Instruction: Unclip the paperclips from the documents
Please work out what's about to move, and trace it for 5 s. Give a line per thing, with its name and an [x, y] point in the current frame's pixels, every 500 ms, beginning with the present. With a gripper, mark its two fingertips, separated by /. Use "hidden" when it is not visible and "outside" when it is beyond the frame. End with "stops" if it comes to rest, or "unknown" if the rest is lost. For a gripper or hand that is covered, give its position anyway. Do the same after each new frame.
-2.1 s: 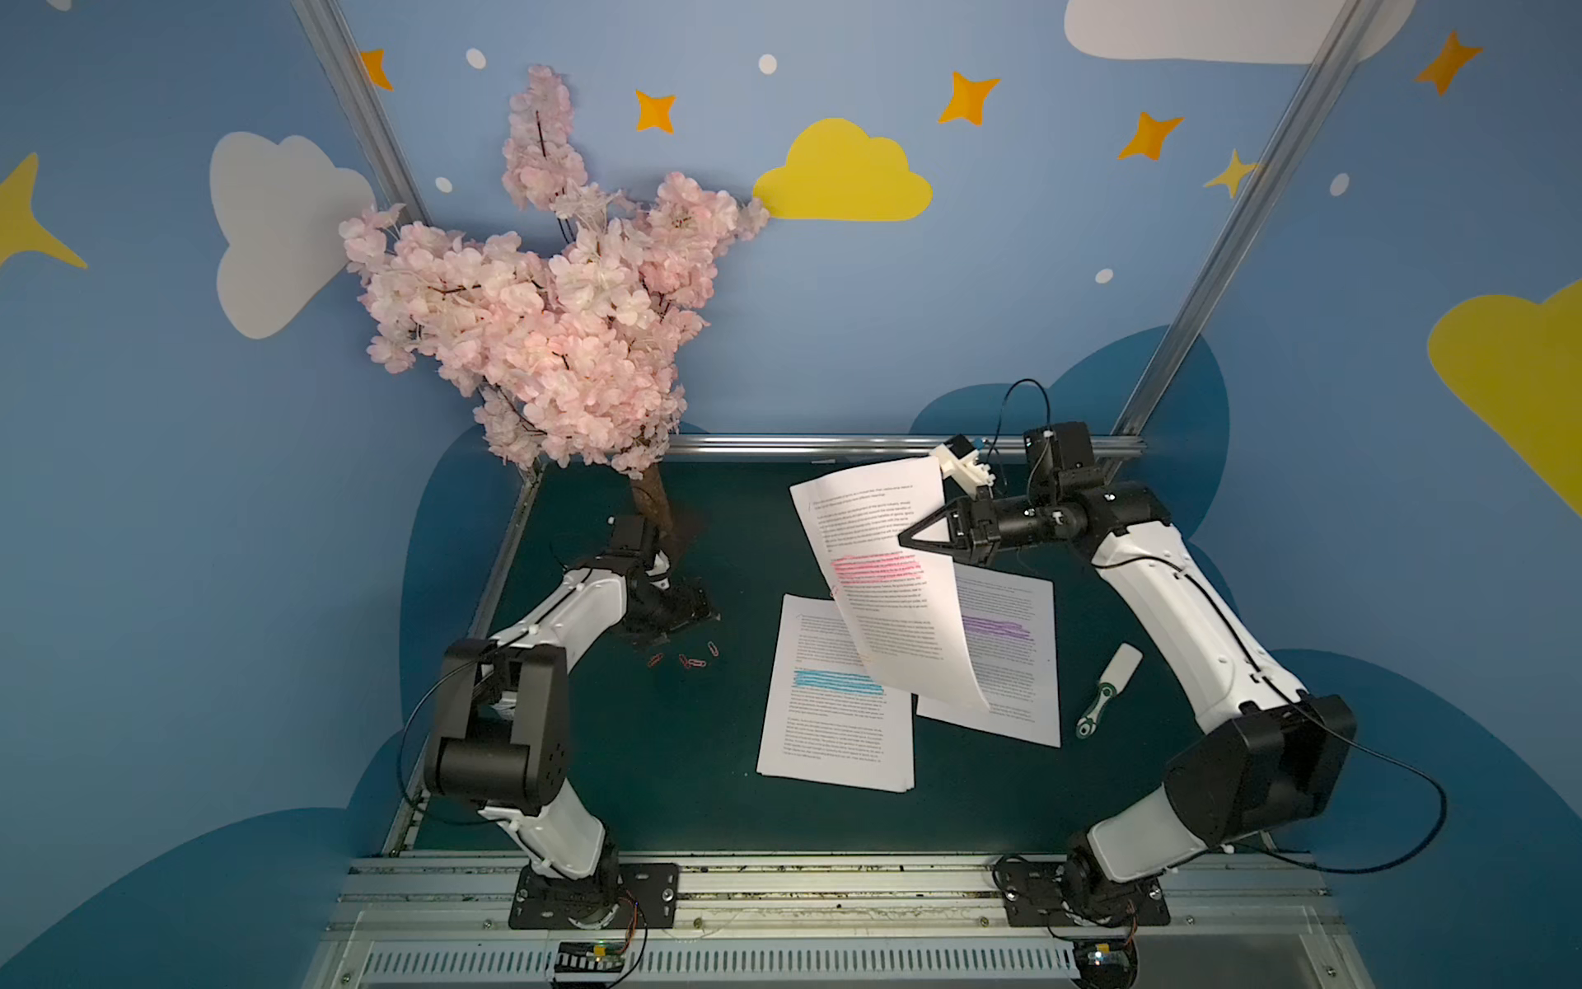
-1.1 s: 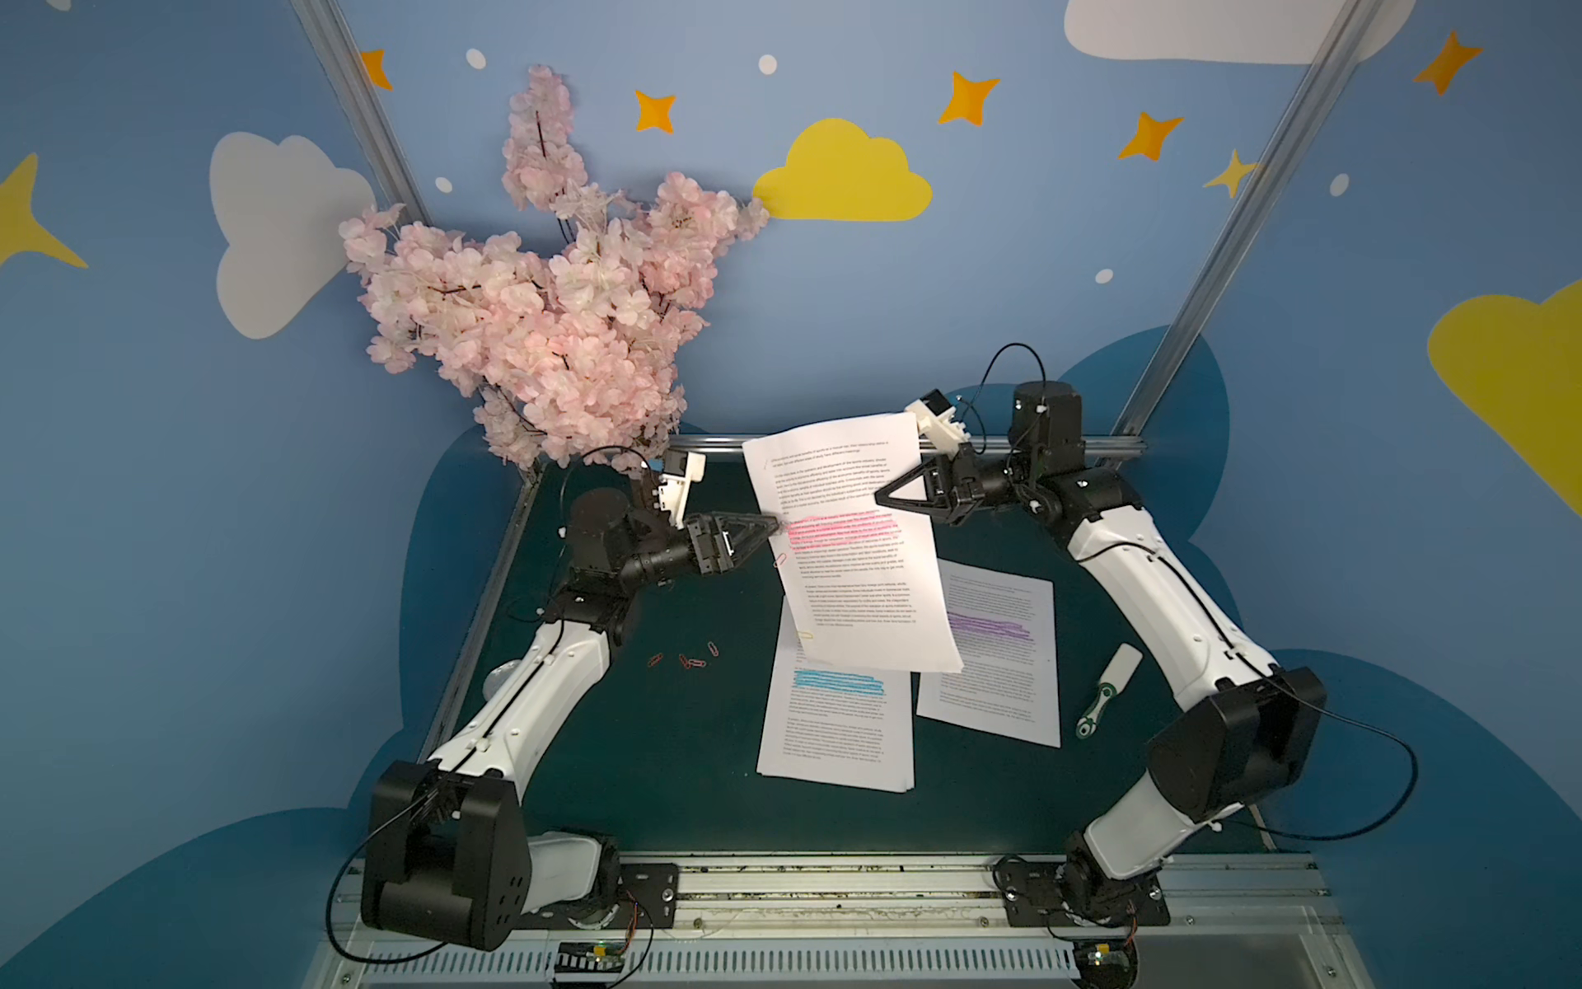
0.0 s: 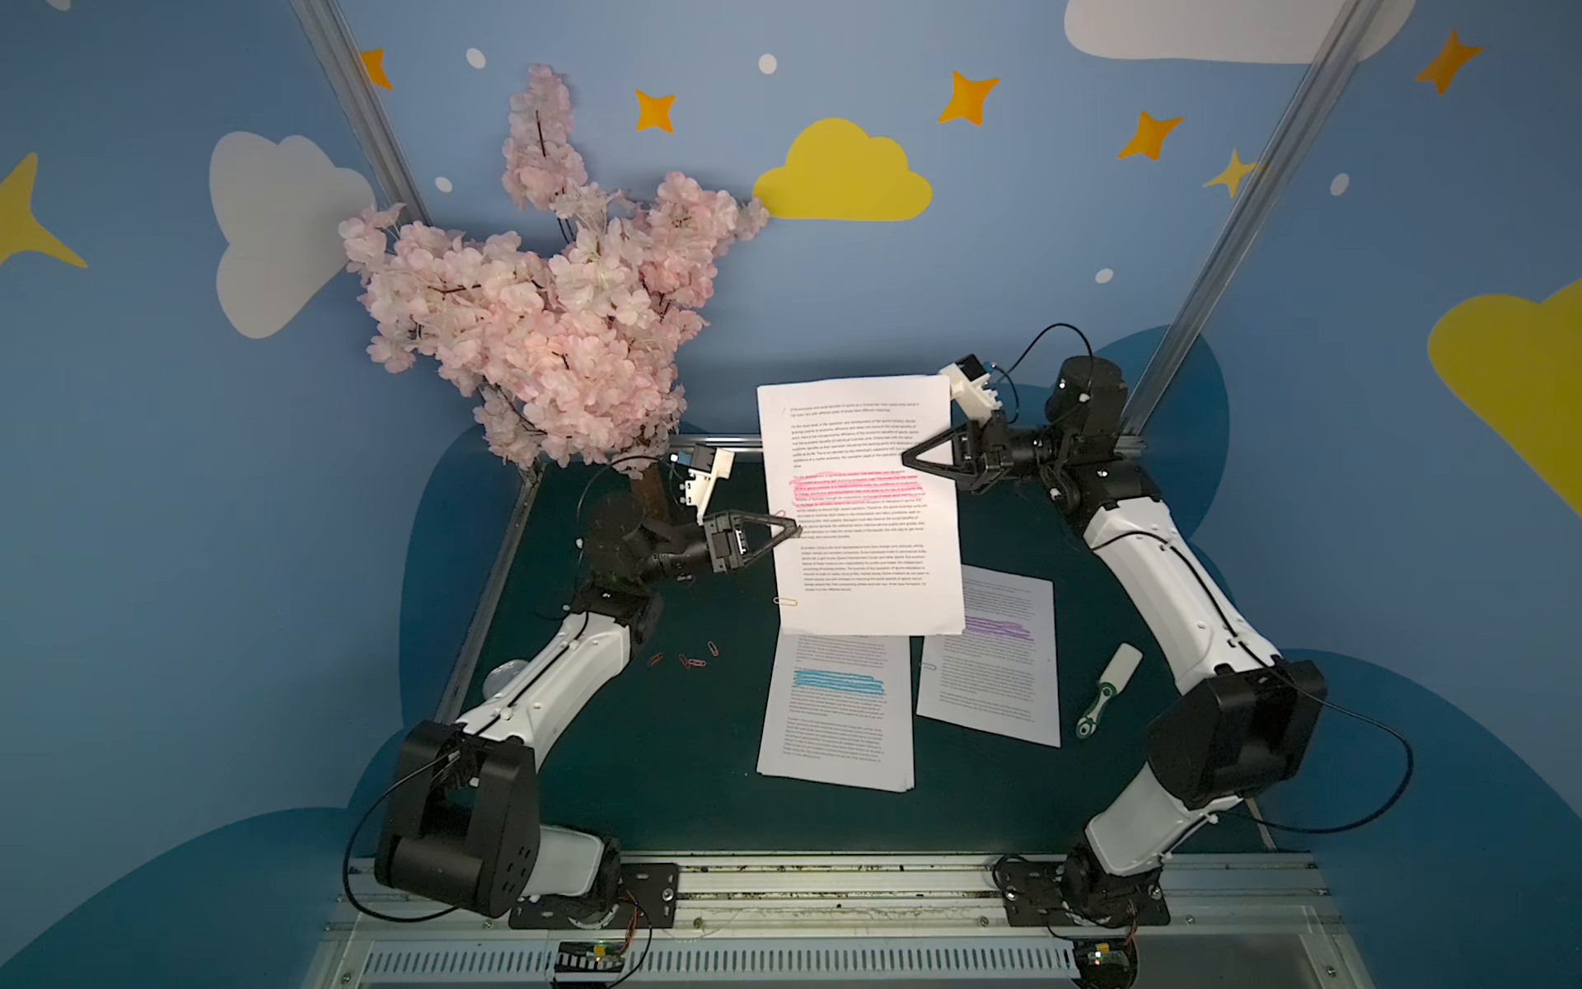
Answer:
pink-highlighted document: [863, 504] [865, 504] [868, 504] [870, 508] [869, 525] [867, 541] [863, 550] [845, 545] [836, 527] [839, 504] [843, 496]
pale paperclip: [788, 527] [788, 520] [787, 514] [776, 523] [725, 591] [685, 645] stops
yellow paperclip: [788, 601] [788, 599] [788, 597] [793, 598] [814, 609] [831, 621] [831, 633] [804, 639] [786, 629] [777, 610] [774, 599]
left gripper: [801, 527]/[798, 532] [796, 520]/[794, 525] [790, 514]/[790, 517] [778, 522]/[777, 526] [736, 588]/[730, 598] [707, 633]/[697, 647] [730, 596]/[724, 606] [769, 572]/[765, 580] [790, 568]/[788, 576] stops
right gripper: [900, 455]/[902, 460] [904, 454]/[907, 459] [909, 453]/[911, 458] [910, 456]/[912, 461] [897, 476]/[900, 481] [886, 494]/[889, 499] [881, 505]/[883, 510] [864, 499]/[866, 504] [856, 475]/[859, 480] [860, 447]/[862, 452] [867, 438]/[869, 443]

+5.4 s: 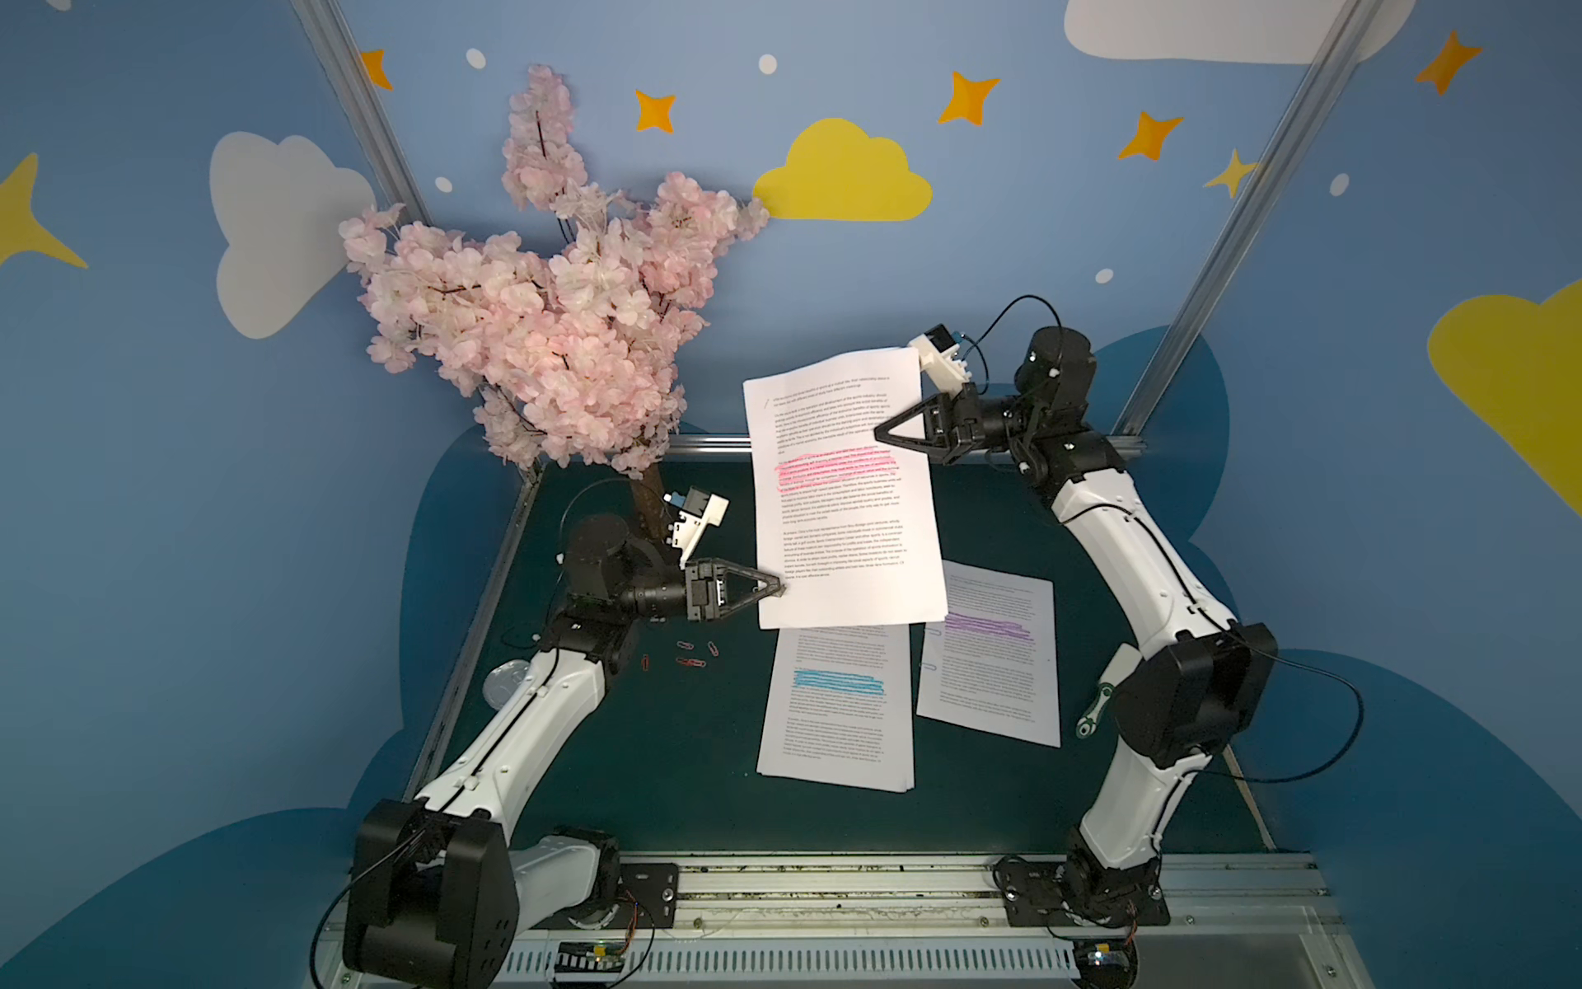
pink-highlighted document: [845, 490] [847, 481] [845, 480] [843, 482] [843, 485] [845, 490] [865, 490] [880, 487] [831, 517] stops
yellow paperclip: [771, 591] [773, 586] [772, 584] [770, 582] [764, 579] [761, 576] [761, 579] [744, 598] [700, 638] [704, 630] hidden
left gripper: [786, 584]/[784, 588] [779, 584]/[778, 587] [775, 582]/[775, 584] [772, 580]/[772, 582] [766, 576]/[766, 579] [764, 574]/[764, 576] [764, 576]/[764, 579] [747, 596]/[747, 598] [704, 638]/[697, 648] [707, 618]/[700, 630] [773, 603]/[766, 616]
right gripper: [873, 430]/[875, 435] [881, 427]/[884, 432] [882, 427]/[884, 432] [884, 431]/[887, 436] [887, 440]/[890, 445] [892, 448]/[895, 452] [902, 443]/[905, 448] [907, 440]/[910, 445] [848, 477]/[850, 482] [868, 497]/[870, 504] [899, 524]/[914, 541]

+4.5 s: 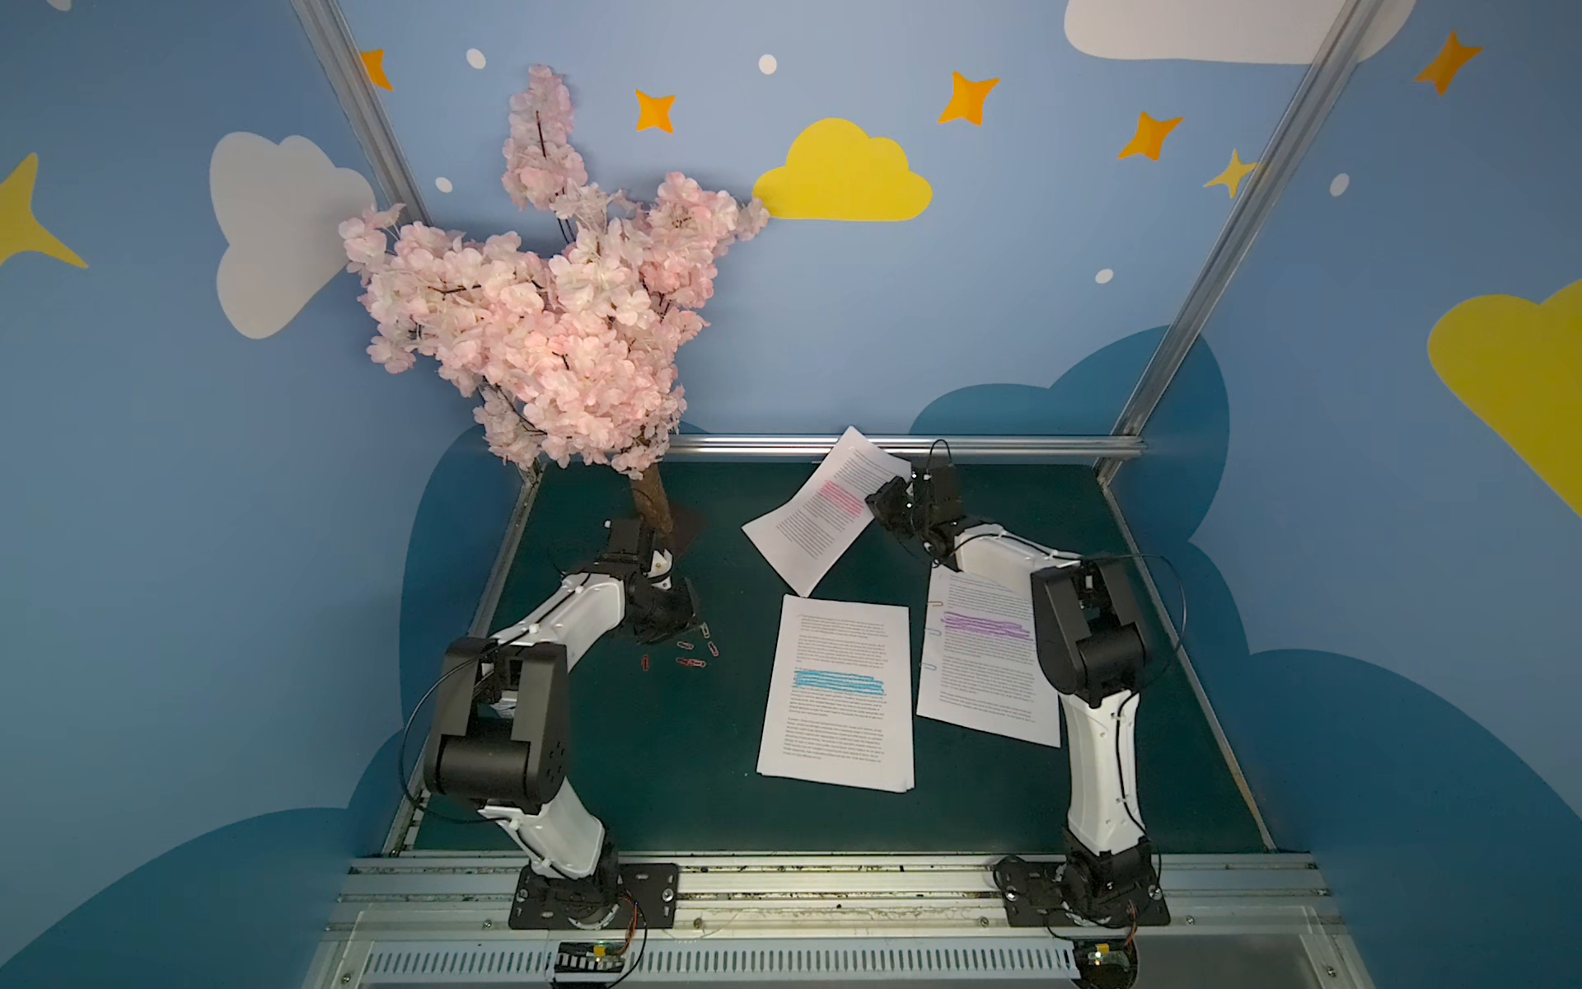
purple-highlighted document: [989, 650] [989, 650] [989, 650] [989, 650] [989, 650] [989, 650] [989, 650] [989, 650] [991, 648] [979, 621] [929, 529]
red paperclip: [937, 613] [937, 613] [937, 613] [937, 613] [937, 613] [937, 613] [937, 613] [937, 613] [939, 611] [949, 584] [895, 509]
blue paperclip: [934, 648] [934, 648] [934, 648] [934, 648] [934, 648] [934, 648] [934, 648] [934, 648] [934, 645] [937, 621] [880, 541]
dark paperclip: [932, 682] [932, 682] [932, 682] [932, 682] [932, 682] [932, 682] [932, 682] [932, 682] [932, 680] [929, 655] [863, 584]
left gripper: [707, 618]/[700, 630] [773, 603]/[766, 616] [839, 588]/[833, 602] [905, 574]/[900, 588] [943, 581]/[935, 598] [970, 580]/[962, 596] [978, 574]/[972, 587] [984, 586]/[981, 593] [957, 606]/[954, 611] [966, 576]/[964, 581] [925, 497]/[922, 502]
right gripper: [868, 497]/[870, 504] [899, 524]/[914, 541] [930, 551]/[957, 579] [962, 579]/[1001, 616] [996, 611]/[1032, 653] [1015, 630]/[1048, 674] [1011, 630]/[1040, 672] [1009, 630]/[1033, 668] [1006, 630]/[1031, 668] [1021, 586]/[1046, 618] [994, 507]/[1009, 532]

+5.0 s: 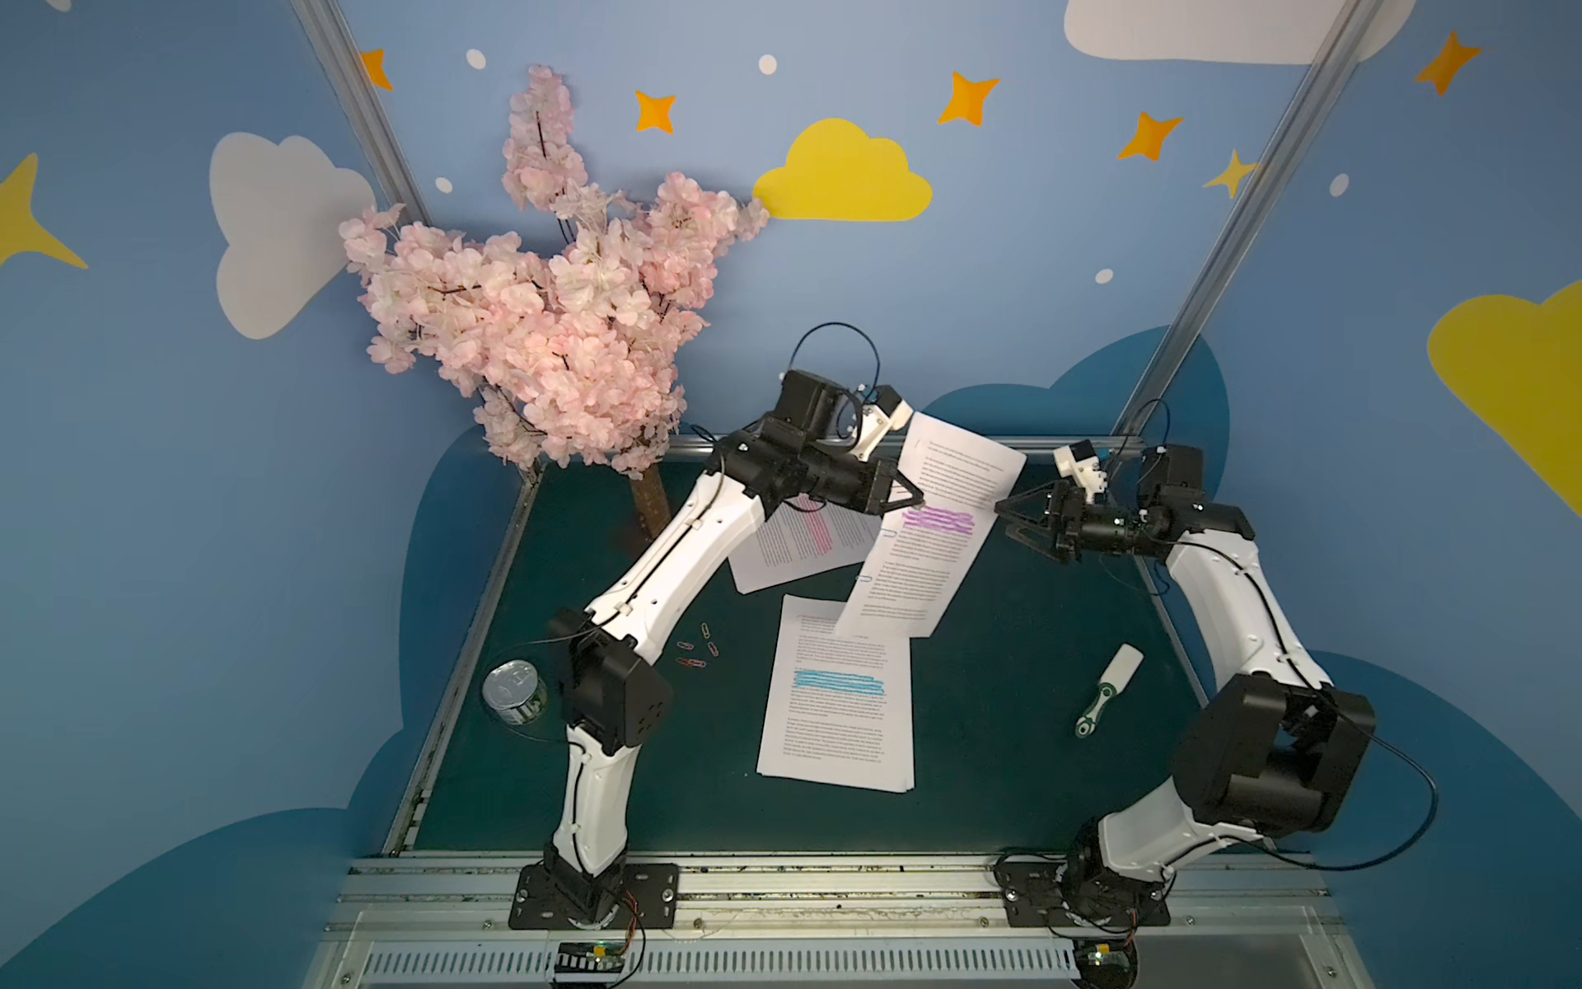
purple-highlighted document: [929, 529] [892, 509] [884, 508] [881, 502] [885, 504] [891, 511] [899, 516] [920, 513] [914, 506] [900, 498] [906, 494]
red paperclip: [895, 509] [853, 487] [835, 476] [827, 460] [821, 463] [816, 475] [820, 483] [856, 488] [844, 481] [820, 470] [824, 459]
blue paperclip: [880, 541] [843, 522] [832, 513] [828, 502] [822, 507] [817, 520] [824, 527] [867, 529] [855, 523] [831, 516] [832, 508]
dark paperclip: [863, 584] [823, 571] [825, 568] [830, 560] [824, 562] [819, 573] [830, 580] [878, 575] [867, 570] [841, 565] [840, 557]
left gripper: [925, 497]/[922, 502] [880, 477]/[880, 482] [862, 468]/[862, 473] [852, 454]/[852, 459] [846, 458]/[846, 463] [836, 470]/[834, 476] [824, 477]/[821, 485] [815, 475]/[813, 487] [824, 467]/[822, 476] [838, 457]/[835, 463] [840, 450]/[840, 455]
right gripper: [994, 507]/[1009, 532] [949, 462]/[964, 487] [935, 454]/[946, 471] [924, 453]/[930, 463] [917, 461]/[920, 467] [918, 468]/[920, 473] [922, 472]/[925, 476] [924, 468]/[927, 473] [922, 459]/[924, 464] [918, 450]/[920, 454] [929, 444]/[931, 449]

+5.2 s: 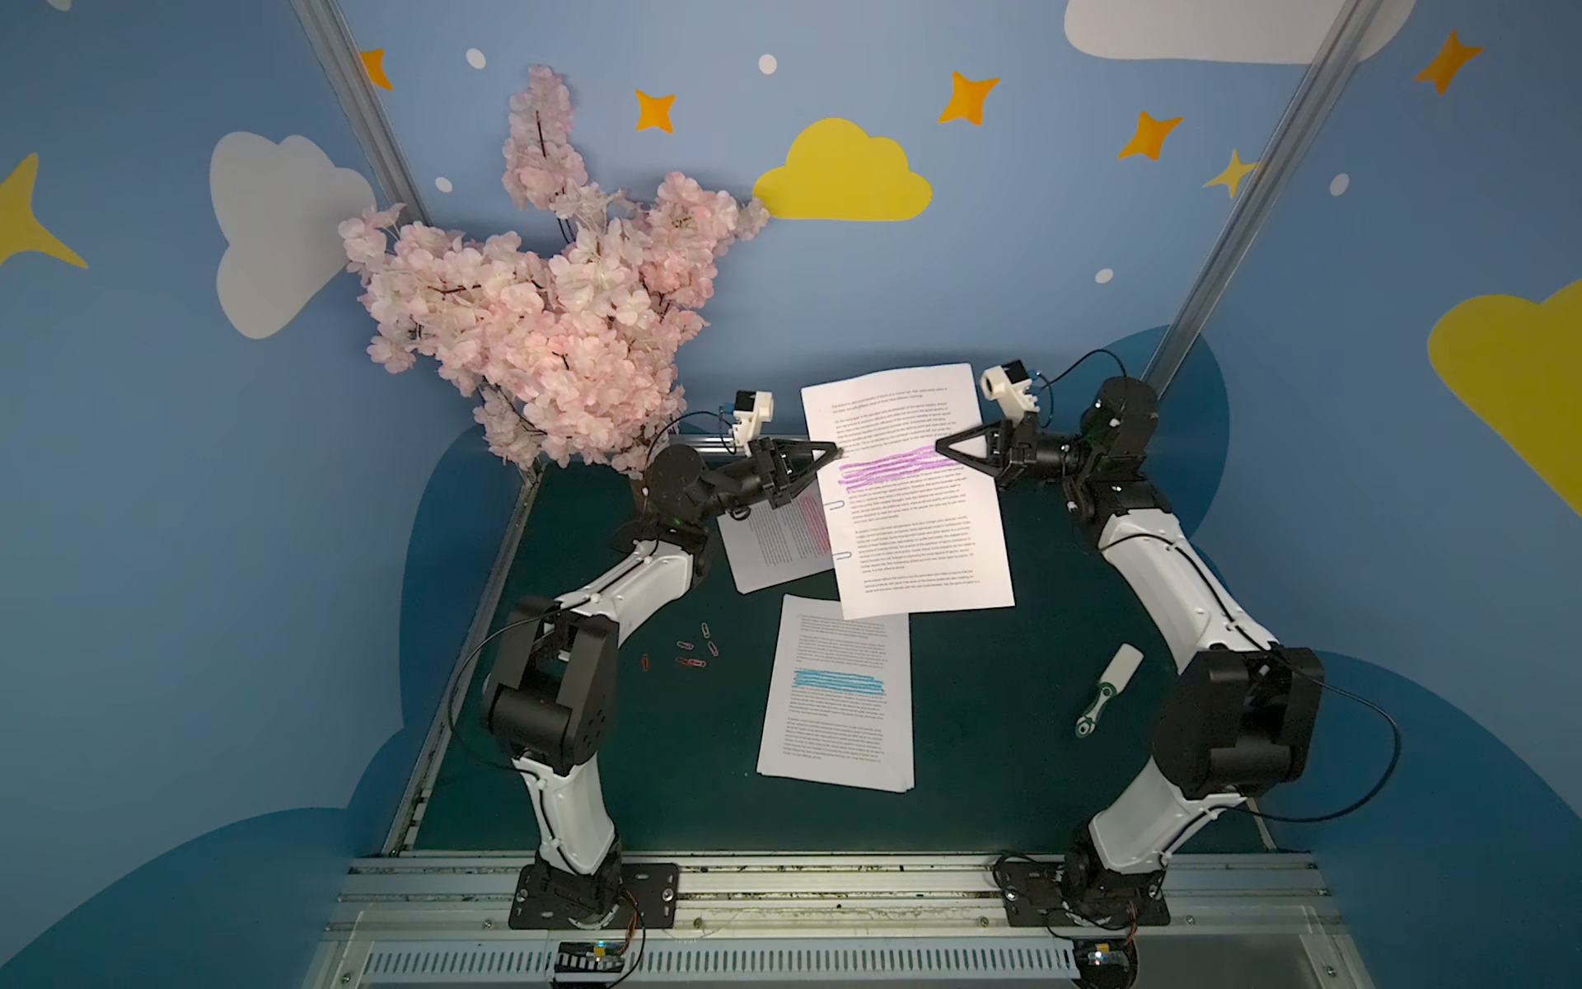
purple-highlighted document: [910, 492] [917, 494] [920, 503] [923, 511] [942, 506] [957, 497] [939, 522] [920, 554] [917, 555] [905, 551] [900, 527]
red paperclip: [828, 455] [833, 455] [835, 463] [837, 471] [834, 482] [794, 515] [754, 569] [734, 638] stops
blue paperclip: [835, 504] [840, 504] [842, 512] [845, 519] [867, 515] [894, 507] [880, 536] [853, 572] [853, 574] [840, 574] [831, 547]
dark paperclip: [843, 554] [843, 556] [846, 562] [849, 569] [873, 565] [901, 554] [894, 581] [871, 621] [871, 623] [860, 623] [846, 598]
left gripper: [840, 448]/[840, 452] [840, 450]/[840, 455] [841, 459]/[841, 464] [842, 469]/[842, 473] [836, 480]/[836, 485] [797, 512]/[796, 517] [756, 565]/[752, 572] [734, 625]/[727, 637] [751, 584]/[746, 597] [833, 502]/[828, 514] [839, 496]/[836, 505]
right gripper: [934, 443]/[937, 448] [939, 440]/[942, 445] [941, 447]/[944, 452] [943, 455]/[946, 459] [962, 451]/[964, 456] [971, 451]/[974, 456] [947, 476]/[949, 481] [927, 503]/[929, 508] [923, 506]/[926, 511] [905, 502]/[907, 507] [908, 473]/[910, 477]

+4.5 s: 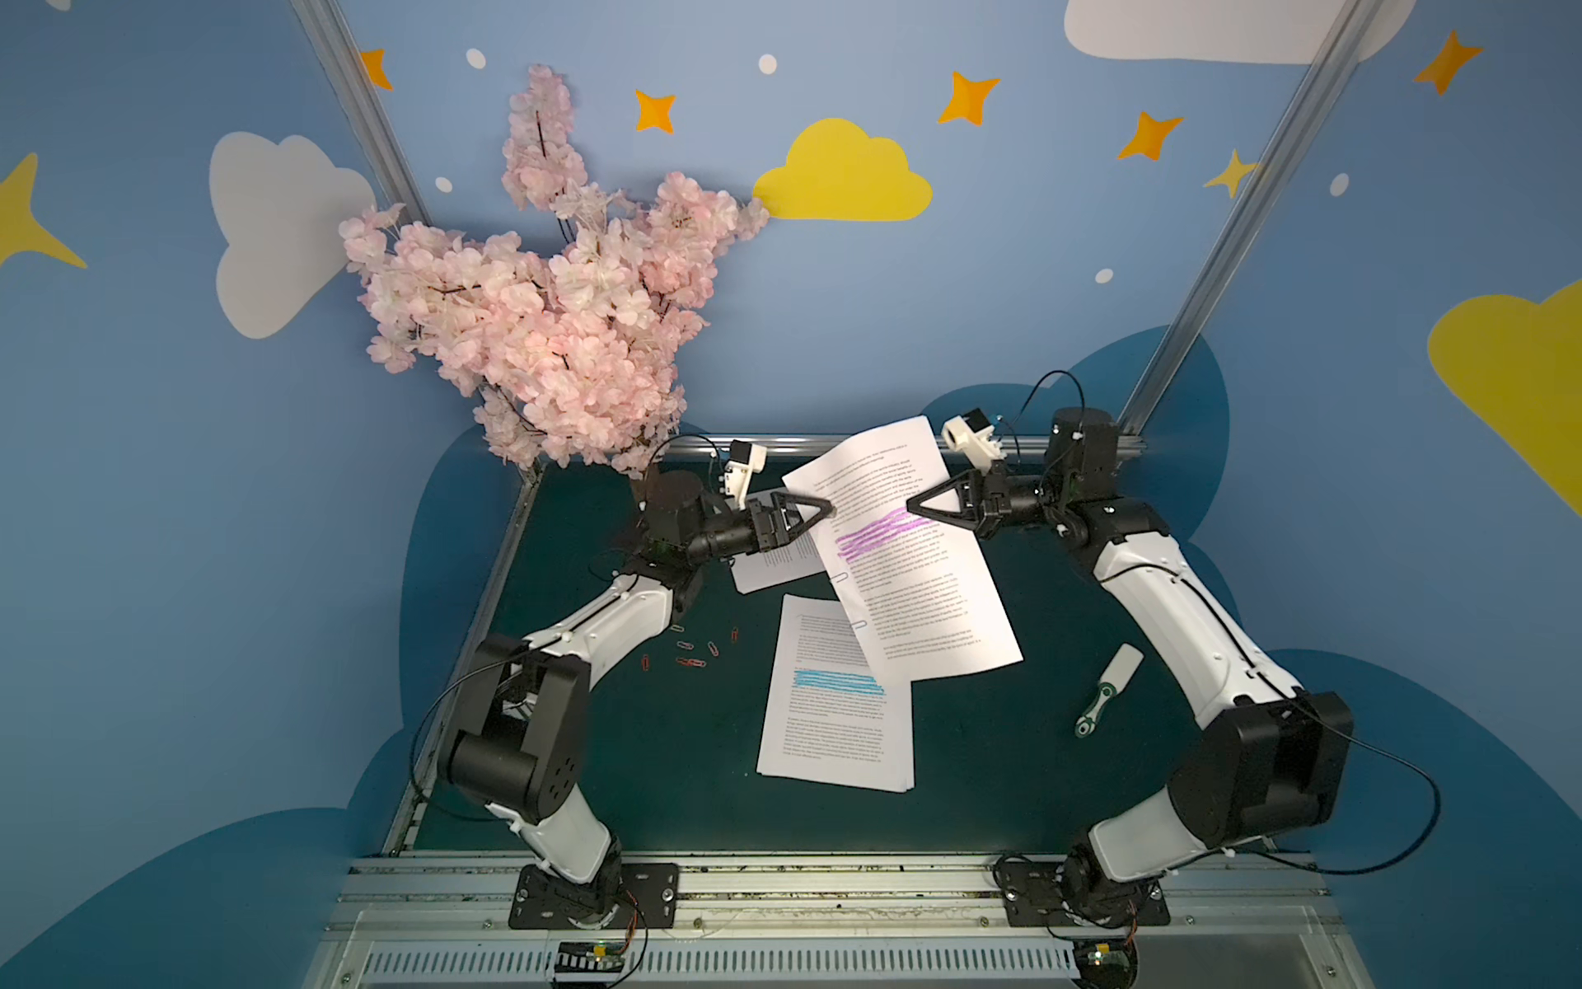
purple-highlighted document: [905, 551] [900, 527] [897, 509] [895, 502] [893, 500] [894, 502] [903, 500] [952, 489] [927, 512] [917, 526] [908, 525]
blue paperclip: [840, 574] [831, 547] [825, 527] [823, 517] [820, 515] [818, 517] [811, 518] [784, 543] [736, 648] [715, 691] [714, 692]
dark paperclip: [860, 623] [846, 598] [836, 580] [831, 571] [828, 567] [827, 571] [842, 565] [911, 547] [882, 575] [870, 590] [863, 592]
left gripper: [833, 502]/[828, 514] [839, 496]/[836, 505] [841, 498]/[839, 504] [835, 512]/[835, 517] [827, 512]/[827, 517] [823, 514]/[823, 519] [816, 513]/[816, 518] [787, 539]/[786, 545] [742, 640]/[737, 648] [726, 667]/[718, 678] [771, 582]/[767, 594]
right gripper: [905, 502]/[907, 507] [908, 473]/[910, 477] [912, 452]/[914, 457] [917, 445]/[920, 450] [915, 446]/[917, 450] [915, 448]/[917, 453] [922, 448]/[924, 452] [948, 443]/[950, 448] [928, 467]/[930, 472] [918, 480]/[921, 485] [910, 478]/[912, 483]

